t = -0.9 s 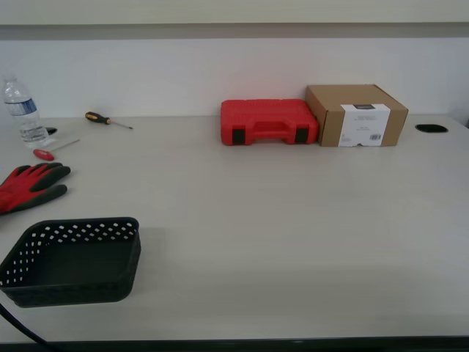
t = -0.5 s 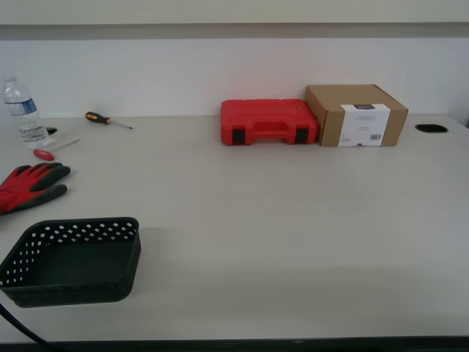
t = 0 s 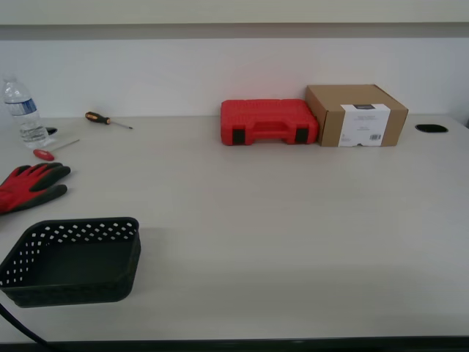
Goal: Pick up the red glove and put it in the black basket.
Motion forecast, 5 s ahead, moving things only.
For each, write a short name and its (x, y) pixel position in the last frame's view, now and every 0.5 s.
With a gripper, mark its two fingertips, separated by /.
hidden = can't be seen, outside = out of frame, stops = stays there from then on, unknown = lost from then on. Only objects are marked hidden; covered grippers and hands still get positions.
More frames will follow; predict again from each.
red and black work glove: (23, 189) (23, 189) (23, 189) (23, 189) (23, 189) (23, 189) (23, 190) (26, 191) (26, 191) (32, 193) (57, 193)
black perforated basket: (73, 262) (73, 262) (73, 262) (73, 262) (73, 262) (73, 262) (73, 262) (75, 261) (75, 261) (77, 261) (85, 262)
robot's left gripper: outside (40, 10)/(40, 10) outside/(32, 83) (10, 137)/(29, 138) outside/(29, 166) outside (4, 223)/(19, 221) (21, 225)/(39, 218) (32, 221)/(35, 220) (38, 219)/(39, 219) (47, 180)/(48, 180)

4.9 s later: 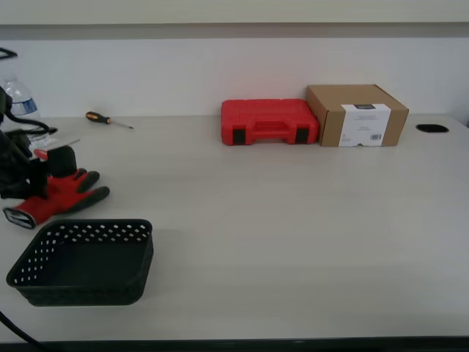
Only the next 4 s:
red and black work glove: (57, 198) (54, 172) (55, 173) (57, 185) (73, 236) (77, 253) stops
robot's left gripper: (50, 199)/(51, 199) (53, 159)/(54, 159) (62, 156)/(63, 156) (61, 174)/(62, 173) (43, 183)/(83, 165) (54, 180)/(69, 172) (59, 91)/(62, 89) (42, 80)/(76, 61) (38, 82)/(79, 59)

